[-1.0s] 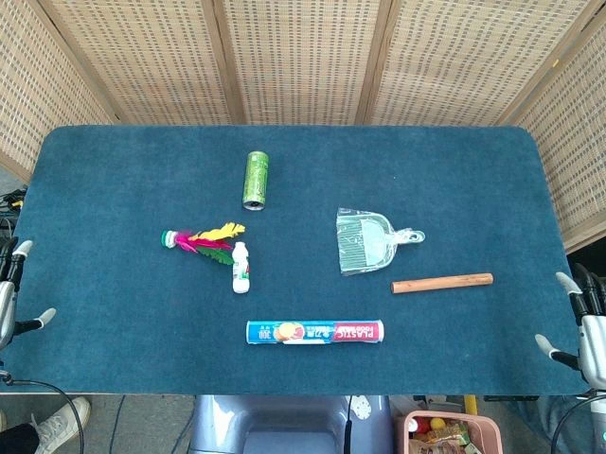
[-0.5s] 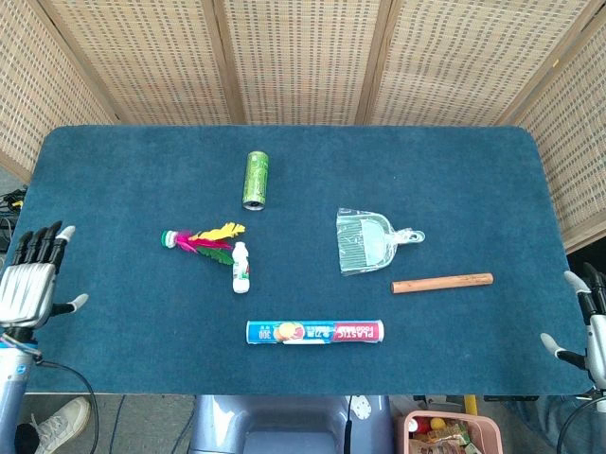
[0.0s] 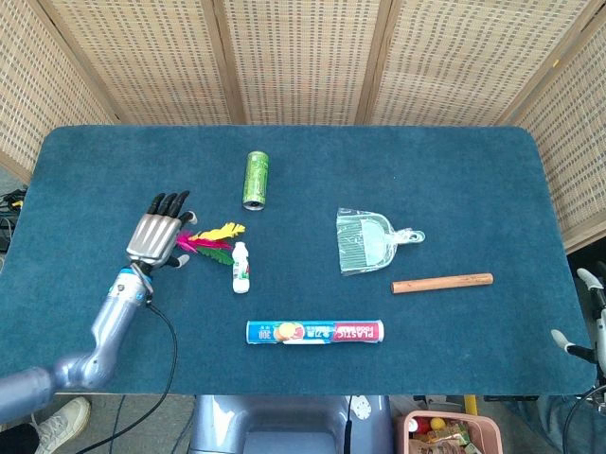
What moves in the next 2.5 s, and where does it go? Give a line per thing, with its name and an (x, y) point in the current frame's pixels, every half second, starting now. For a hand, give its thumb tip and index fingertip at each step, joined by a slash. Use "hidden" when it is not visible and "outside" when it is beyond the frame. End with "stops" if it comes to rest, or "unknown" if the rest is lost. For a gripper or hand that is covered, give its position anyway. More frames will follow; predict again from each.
colorful feather shuttlecock: (203, 242) (203, 242) (203, 241) (194, 235) (160, 240) (137, 241)
left hand: (187, 257)/(195, 221) (219, 252)/(223, 235) (221, 249)/(223, 239) (211, 243)/(211, 234) (154, 243)/(152, 235) (132, 266)/(117, 212)
right hand: (554, 332)/(580, 270) (555, 329)/(581, 270) (553, 329)/(579, 269) (551, 331)/(577, 269) (546, 333)/(569, 271) (543, 334)/(565, 272)

